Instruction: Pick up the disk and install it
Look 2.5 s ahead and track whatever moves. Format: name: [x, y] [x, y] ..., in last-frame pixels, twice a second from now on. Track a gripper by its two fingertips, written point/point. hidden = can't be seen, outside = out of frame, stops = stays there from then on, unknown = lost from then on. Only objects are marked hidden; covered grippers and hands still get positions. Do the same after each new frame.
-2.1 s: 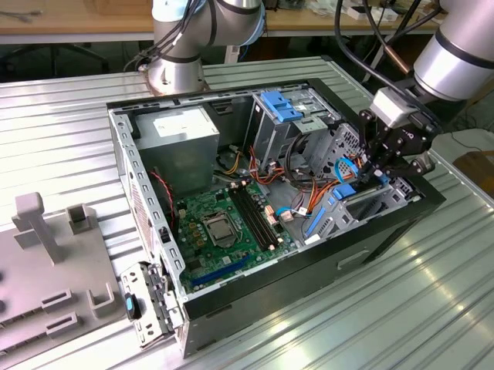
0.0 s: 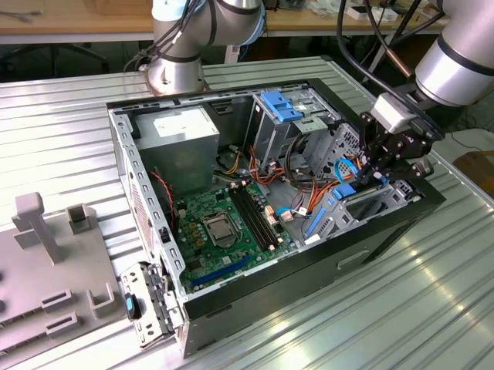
gripper: [362, 179]/[365, 183] [363, 179]/[365, 182] [366, 171]/[372, 177] [369, 169]/[373, 174] stops

